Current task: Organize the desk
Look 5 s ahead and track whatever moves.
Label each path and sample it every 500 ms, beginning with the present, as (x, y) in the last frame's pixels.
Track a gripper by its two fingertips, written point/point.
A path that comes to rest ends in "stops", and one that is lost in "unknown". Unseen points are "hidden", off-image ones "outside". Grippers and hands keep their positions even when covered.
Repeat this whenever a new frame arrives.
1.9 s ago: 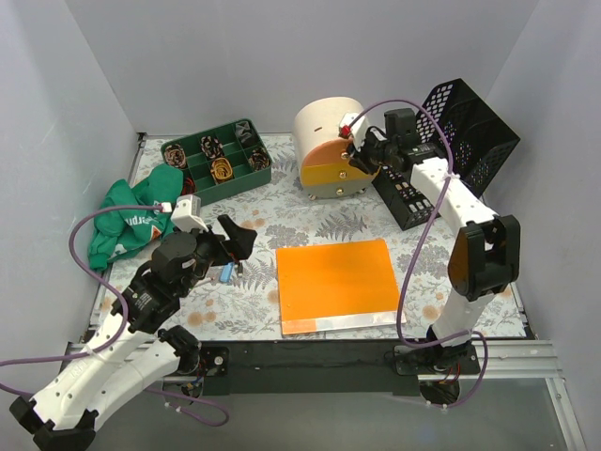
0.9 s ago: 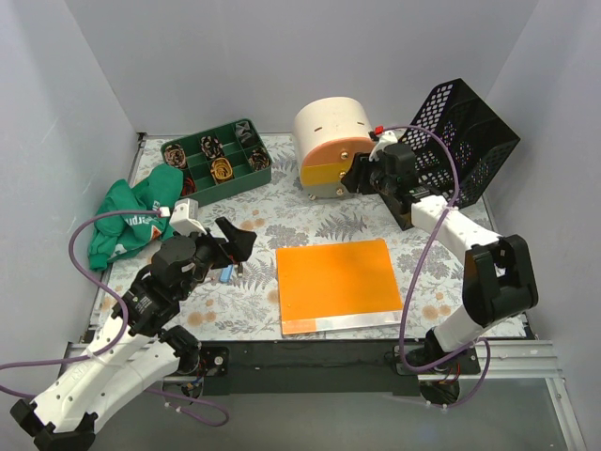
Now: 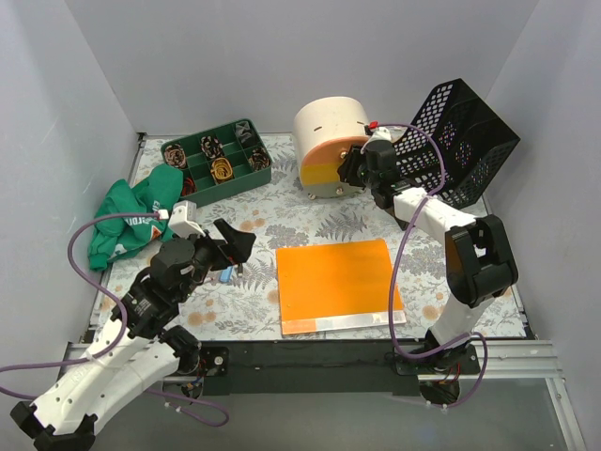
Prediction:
yellow drawer: (335, 169) (335, 169) (335, 169) (336, 171) (344, 182) stops
robot's left gripper: (224, 240)/(254, 233) (224, 240)/(253, 233) (225, 240)/(254, 233) (225, 241)/(254, 234) (225, 241)/(254, 234) (227, 242)/(255, 235) (230, 249)/(259, 241) (228, 256)/(258, 245) (222, 261)/(237, 253) (219, 265)/(231, 260) (217, 274)/(231, 269)
robot's right gripper: (340, 169)/(348, 170) (340, 169)/(348, 170) (337, 174)/(347, 175) (339, 175)/(345, 176) (347, 197)/(353, 197) (349, 203)/(355, 203) (342, 207)/(363, 204) (351, 237)/(364, 216) (360, 242)/(369, 216) stops

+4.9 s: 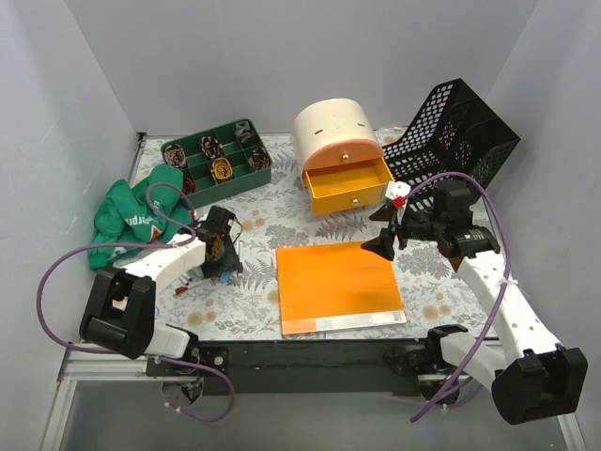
blue highlighter: (227, 271) (232, 262) (236, 253) (259, 212) (337, 171) (339, 183) (339, 189) stops
robot's left gripper: (217, 274)/(231, 269) (222, 270)/(234, 266) (226, 268)/(235, 265) (257, 211)/(265, 210) (333, 170)/(341, 173) (329, 164)/(349, 172) (274, 173)/(308, 185) (190, 210)/(225, 210) (176, 224)/(210, 222) (173, 232)/(207, 229) (172, 232)/(207, 229)
robot's right gripper: (360, 244)/(369, 218) (362, 243)/(370, 217) (362, 243)/(371, 217) (366, 240)/(376, 215) (370, 237)/(381, 212) (370, 237)/(381, 212) (360, 251)/(364, 224) (277, 262)/(277, 240) (196, 267)/(206, 249) (190, 273)/(201, 259) (193, 272)/(201, 258)

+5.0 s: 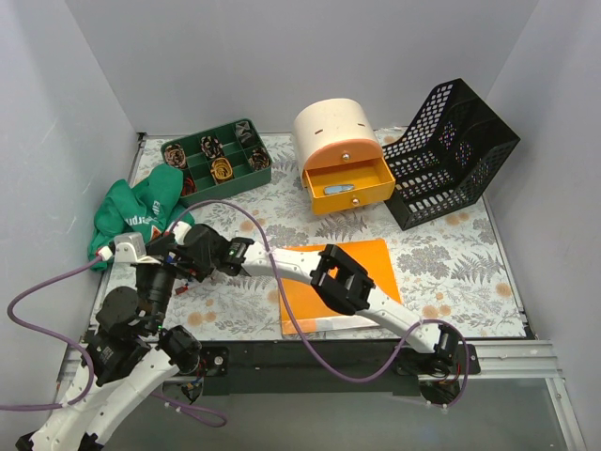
green highlighter: hidden hidden (218, 226) (292, 192) (342, 175) hidden hidden hidden hidden hidden hidden
robot's left gripper: (172, 232)/(207, 229) (173, 233)/(207, 230) (172, 235)/(204, 231) (181, 234)/(212, 231) (196, 236)/(226, 233) (200, 239)/(230, 235) (207, 240)/(237, 238) (225, 248)/(256, 245) (234, 247)/(267, 241) (242, 242)/(273, 236) (239, 247)/(270, 243)
robot's right gripper: (192, 272)/(201, 258) (210, 264)/(214, 257) (218, 240)/(221, 233) (305, 198)/(306, 190) (354, 174)/(357, 165) (351, 176)/(358, 157) (356, 210)/(359, 194) (361, 227)/(364, 214) (363, 229)/(365, 215) (360, 216)/(360, 216) (354, 189)/(354, 189)

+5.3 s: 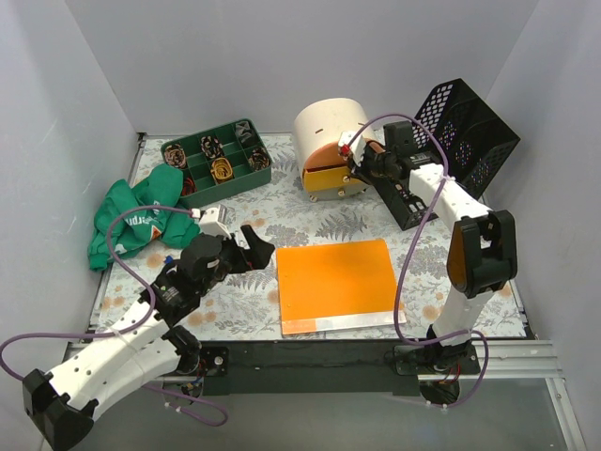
robot's left gripper: (244, 248)/(273, 245) (254, 247)/(282, 244) (259, 244)/(285, 241) (254, 247)/(281, 244) (249, 247)/(275, 244) (244, 248)/(270, 244) stops
robot's right gripper: (350, 175)/(350, 173) (348, 179)/(350, 175) (349, 179)/(349, 179) (345, 174)/(346, 172) (345, 189)/(354, 178) (335, 204)/(350, 196) (328, 190)/(344, 188) (329, 192)/(343, 193) (331, 188)/(341, 188) (335, 187)/(340, 188) (341, 207)/(346, 207)

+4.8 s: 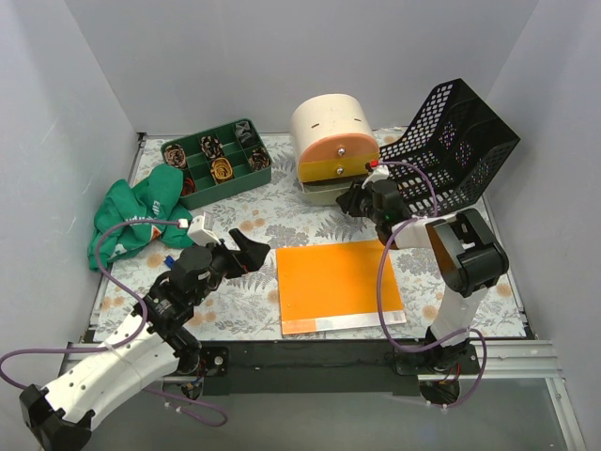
white marker with black cap: hidden hidden hidden hidden (238, 247) (237, 247) (237, 243) (237, 234) (284, 205) (333, 182) (337, 194)
robot's left gripper: (241, 251)/(268, 245) (241, 250)/(267, 244) (244, 258)/(272, 249) (227, 260)/(251, 248) (227, 251)/(236, 247) (231, 251)/(237, 248) (234, 246)/(240, 244) (232, 239)/(235, 238) (291, 202)/(293, 203) (333, 177)/(336, 180) (318, 175)/(334, 188)
robot's right gripper: (338, 198)/(344, 198) (343, 214)/(348, 213) (335, 218)/(358, 211) (347, 219)/(366, 197) (358, 226)/(374, 202) (357, 227)/(373, 202) (357, 228)/(373, 203) (358, 229)/(373, 204) (362, 227)/(378, 202) (367, 224)/(384, 200) (363, 235)/(375, 208)

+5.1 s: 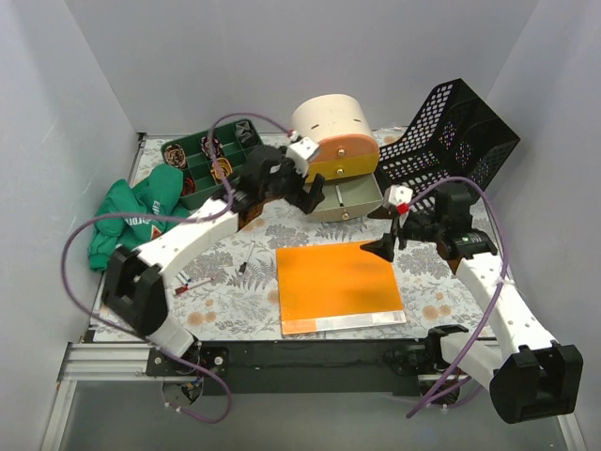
white marker with black cap: (247, 257) (247, 257) (247, 257) (247, 258) (248, 259) (251, 262) (248, 260) (282, 234) (317, 208) (334, 194) (334, 194)
robot's left gripper: (301, 178)/(324, 196) (212, 214)/(248, 225) (178, 216)/(217, 217) (179, 216)/(218, 218) (180, 216)/(219, 218) (180, 216)/(219, 218) (180, 217)/(219, 219) (180, 217)/(219, 219) (193, 217)/(230, 220) (222, 247)/(249, 234) (203, 280)/(219, 256)
robot's right gripper: (359, 246)/(366, 216) (311, 277)/(297, 249) (250, 260)/(240, 241) (252, 262)/(246, 248) (252, 261)/(249, 255) (255, 265)/(255, 264) (251, 262)/(250, 260) (298, 214)/(299, 212) (337, 196)/(341, 176) (344, 229)/(348, 210) (352, 235)/(356, 217)

